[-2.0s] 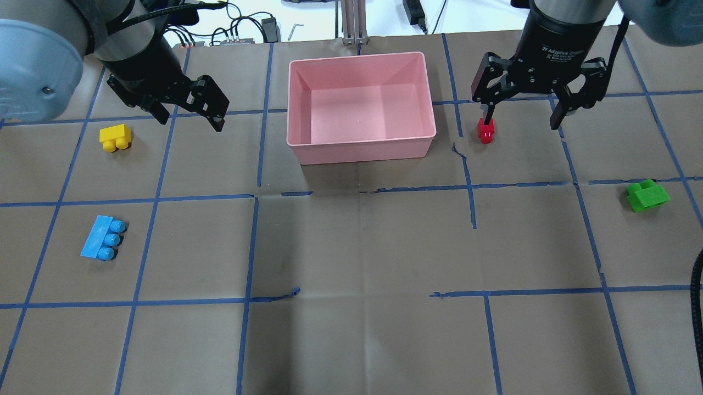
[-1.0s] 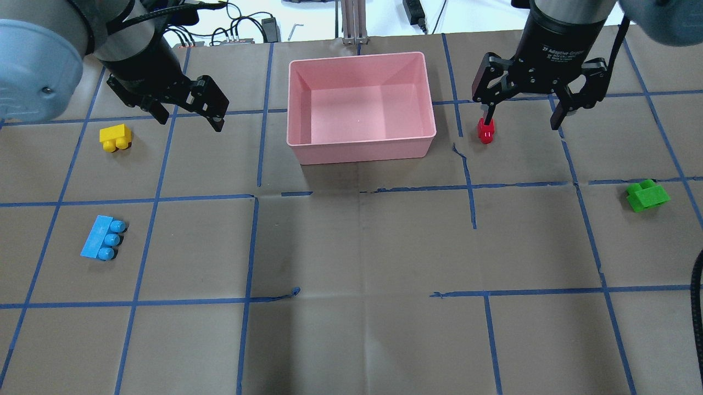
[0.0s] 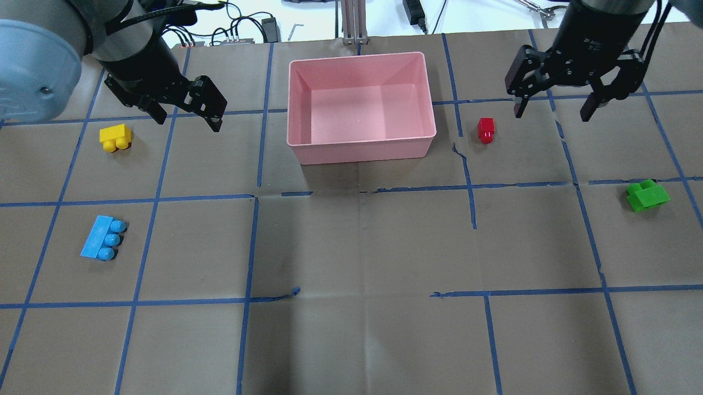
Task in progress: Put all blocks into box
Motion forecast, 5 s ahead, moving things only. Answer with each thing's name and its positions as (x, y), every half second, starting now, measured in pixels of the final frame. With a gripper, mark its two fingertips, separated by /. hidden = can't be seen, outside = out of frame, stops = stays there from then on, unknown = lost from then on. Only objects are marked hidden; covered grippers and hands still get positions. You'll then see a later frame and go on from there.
blue block: (103, 238) (103, 238) (103, 238) (103, 238) (103, 238) (103, 238) (103, 238) (100, 235) (91, 221) (113, 191) (154, 152)
green block: (647, 195) (647, 195) (647, 195) (647, 195) (647, 195) (647, 195) (647, 195) (649, 194) (655, 191) (667, 168) (682, 132)
robot's left gripper: (166, 120)/(216, 126) (135, 125)/(184, 127) (71, 154)/(114, 153) (55, 183)/(91, 187) (77, 220)/(110, 224) (81, 232)/(113, 237) (89, 237)/(119, 241) (96, 239)/(119, 242) (103, 231)/(108, 232) (113, 207)/(118, 207) (165, 159)/(171, 159)
robot's right gripper: (520, 115)/(581, 119) (604, 106)/(662, 107) (674, 111)/outside outside (678, 143)/outside (642, 175)/(678, 167) (627, 193)/(662, 186) (629, 200)/(661, 193) (634, 199)/(659, 194) (651, 180)/(682, 176) (658, 136)/(694, 135)

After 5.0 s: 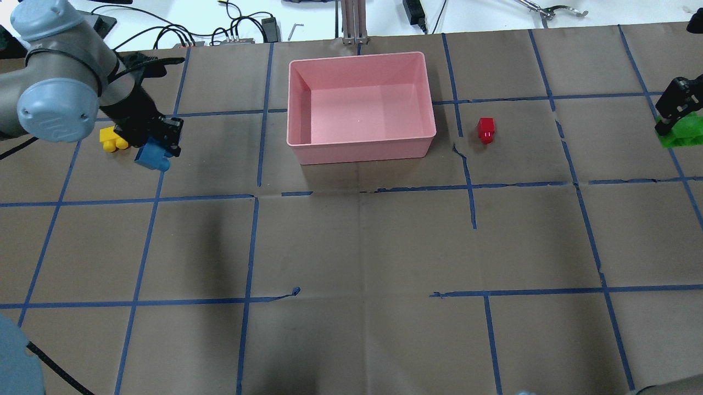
blue block: (157, 149) (225, 139) (294, 128) (341, 121) (341, 121) (341, 121) (341, 121) (341, 121) (333, 120) stops
green block: (683, 129) (681, 127) (678, 125) (676, 123) (636, 114) (467, 114) (388, 106) (376, 98) (397, 110) stops
robot's left gripper: (171, 154)/(177, 154) (260, 104)/(266, 102) (315, 95)/(323, 93) (308, 101)/(334, 95) (250, 93)/(288, 87) (183, 104)/(219, 105) (124, 117)/(153, 130) (100, 111)/(122, 132) (99, 117)/(116, 140) (97, 127)/(112, 149) (98, 127)/(112, 149)
robot's right gripper: (658, 134)/(695, 133) (657, 124)/(694, 125) (654, 125)/(692, 125) (646, 125)/(683, 125) (561, 113)/(597, 113) (446, 116)/(479, 119) (371, 107)/(401, 112) (357, 92)/(385, 93) (355, 84)/(393, 87) (396, 62)/(437, 63) (467, 60)/(509, 58)

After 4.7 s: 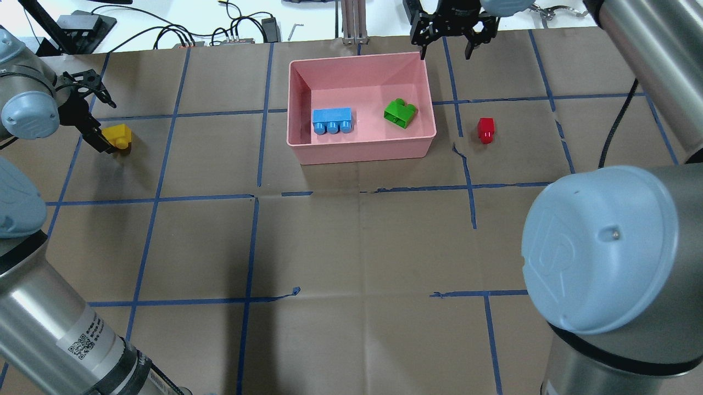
yellow block: (115, 137) (115, 137) (115, 137) (116, 137) (115, 135) (136, 116) (167, 99) (226, 90) (286, 94) (322, 119) (337, 138)
red block: (485, 129) (485, 129) (485, 129) (485, 129) (485, 129) (487, 129) (491, 123) (503, 105) (518, 94) (524, 93) (511, 95)
robot's left gripper: (97, 127)/(111, 149) (101, 129)/(114, 151) (104, 133)/(117, 153) (109, 134)/(120, 153) (110, 135)/(120, 150) (115, 123)/(126, 137) (159, 98)/(174, 112) (221, 91)/(244, 98) (280, 94)/(305, 95) (297, 100)/(328, 102) (266, 91)/(310, 93)
robot's right gripper: (424, 58)/(466, 58) (482, 75)/(525, 73) (489, 104)/(531, 101) (479, 116)/(518, 115) (469, 128)/(505, 130) (470, 133)/(500, 134) (479, 131)/(493, 131) (492, 108)/(507, 108) (506, 99)/(523, 99) (510, 100)/(527, 100) (502, 100)/(521, 100)

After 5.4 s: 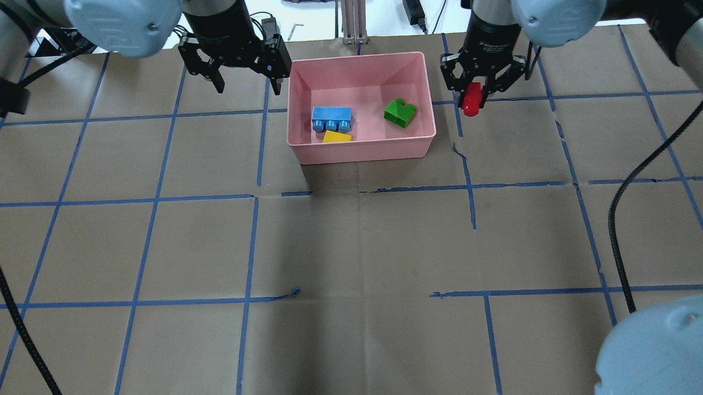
red block: (472, 99) (435, 104) (398, 109) (384, 100) (382, 84) (379, 121) (373, 111) stops
robot's left gripper: (225, 90)/(276, 91) (200, 115)/(254, 116) (181, 131)/(236, 129) (171, 124)/(228, 120) stops
robot's right gripper: (458, 106)/(475, 106) (391, 119)/(406, 121) (381, 120)/(398, 122) (374, 94)/(413, 99) (375, 87)/(416, 91) (375, 87)/(417, 91) (394, 85)/(438, 88) (457, 97)/(509, 96) (493, 114)/(553, 116) (472, 126)/(532, 130) (481, 124)/(540, 125)

